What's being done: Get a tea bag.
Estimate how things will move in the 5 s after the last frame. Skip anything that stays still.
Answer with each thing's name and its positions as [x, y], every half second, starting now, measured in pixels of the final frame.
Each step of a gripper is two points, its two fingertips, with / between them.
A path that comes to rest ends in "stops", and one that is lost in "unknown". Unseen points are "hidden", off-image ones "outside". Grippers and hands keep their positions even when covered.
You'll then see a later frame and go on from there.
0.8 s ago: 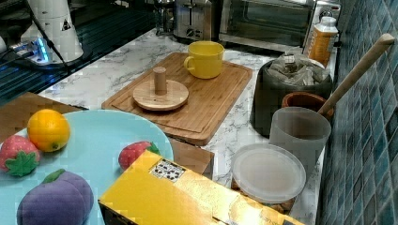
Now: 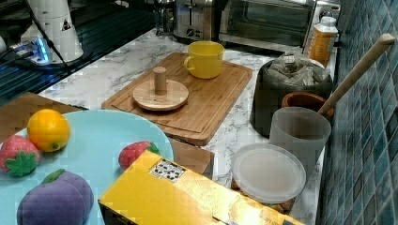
black robot gripper: outside outside [260, 13]/[296, 5] [260, 23]/[296, 15] [259, 33]/[296, 25] [262, 42]/[296, 36] [273, 53]/[294, 48] [284, 63]/[291, 59] outside outside outside

